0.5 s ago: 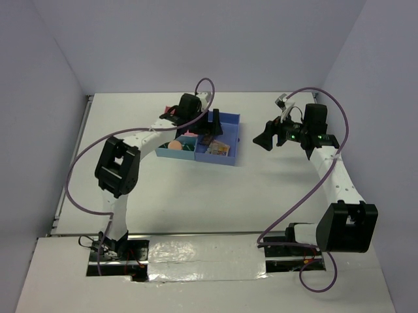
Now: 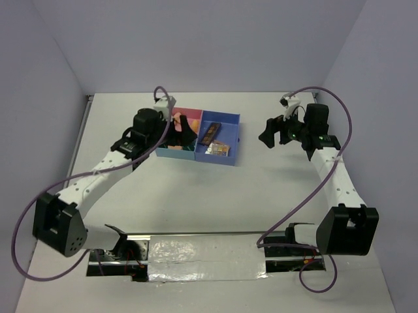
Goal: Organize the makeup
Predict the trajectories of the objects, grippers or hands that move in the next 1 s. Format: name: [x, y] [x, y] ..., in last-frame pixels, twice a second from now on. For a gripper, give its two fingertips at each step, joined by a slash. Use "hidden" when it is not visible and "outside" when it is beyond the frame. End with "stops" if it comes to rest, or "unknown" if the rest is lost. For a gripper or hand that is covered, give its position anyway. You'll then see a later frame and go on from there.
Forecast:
robot's left gripper: [178, 132]/[196, 134] [132, 142]/[152, 141] [131, 151]/[151, 149]
robot's right gripper: [260, 137]/[276, 128] [266, 134]/[283, 127] [276, 130]/[297, 129]

